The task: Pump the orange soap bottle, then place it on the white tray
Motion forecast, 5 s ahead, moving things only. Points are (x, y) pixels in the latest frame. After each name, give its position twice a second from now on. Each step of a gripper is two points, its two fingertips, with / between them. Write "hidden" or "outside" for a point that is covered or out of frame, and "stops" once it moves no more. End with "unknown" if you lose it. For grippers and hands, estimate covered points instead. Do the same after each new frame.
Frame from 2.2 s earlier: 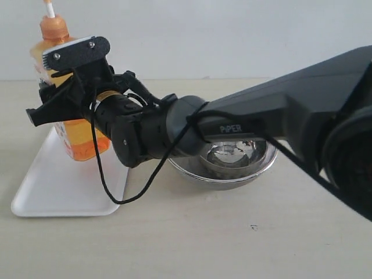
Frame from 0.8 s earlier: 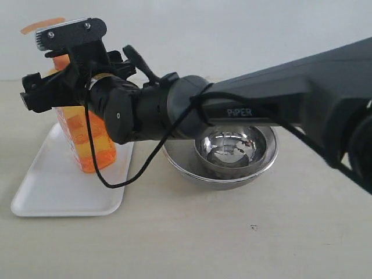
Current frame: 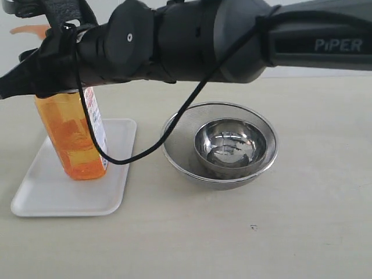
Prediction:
robot's right gripper: (23, 78)/(49, 68) (31, 93)/(58, 83) (56, 112)/(109, 97) (119, 159)/(122, 158) (161, 182)/(161, 182) (164, 173)/(165, 173) (200, 139)/(201, 138) outside outside outside outside

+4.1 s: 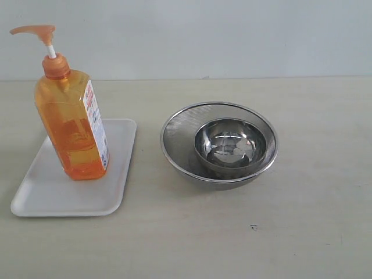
robot's left gripper: outside outside outside outside outside outside outside outside outside (17, 132)/(20, 132) (42, 133)/(90, 132)

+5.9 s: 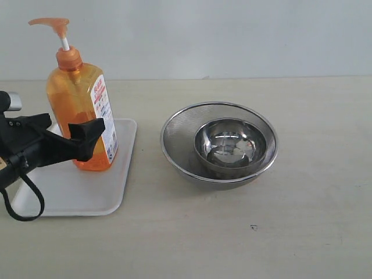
orange soap pump bottle: (81, 109) (82, 108) (85, 108) (85, 109) (67, 108) (48, 109) (52, 117) (52, 119) stops
robot's left gripper: (50, 116)/(101, 121) (58, 97)/(109, 101) (71, 98)/(111, 101) (73, 97)/(106, 100) (39, 82)/(77, 85) (29, 98)/(67, 99) (32, 105)/(70, 106) (32, 106)/(70, 106) (32, 106)/(69, 106) (32, 106)/(70, 106) (21, 96)/(77, 95)

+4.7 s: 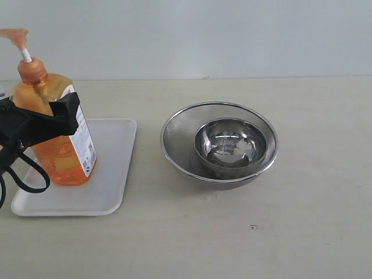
robot's left gripper: (23, 98)/(76, 97) (17, 90)/(74, 88) (10, 87)/(70, 86) outside/(38, 113) outside/(42, 142) (54, 180)/(56, 181) outside outside outside outside outside

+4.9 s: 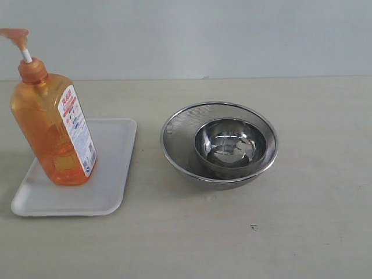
robot's left gripper: outside outside outside (3, 34)/(6, 34) (15, 25)/(18, 24) (21, 22)/(23, 22) outside outside outside outside outside

